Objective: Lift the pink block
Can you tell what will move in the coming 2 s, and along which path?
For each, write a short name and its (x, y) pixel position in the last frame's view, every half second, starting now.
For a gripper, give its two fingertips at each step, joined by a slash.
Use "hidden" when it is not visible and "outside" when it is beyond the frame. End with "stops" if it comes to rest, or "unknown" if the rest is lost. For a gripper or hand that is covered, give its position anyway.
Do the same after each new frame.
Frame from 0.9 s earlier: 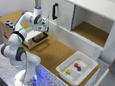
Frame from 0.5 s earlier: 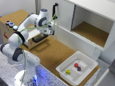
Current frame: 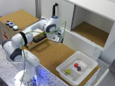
gripper: (60, 42)/(53, 41) (67, 51)/(61, 48) (73, 56)/(66, 54) (75, 60)/(69, 57) (77, 62)/(71, 59)

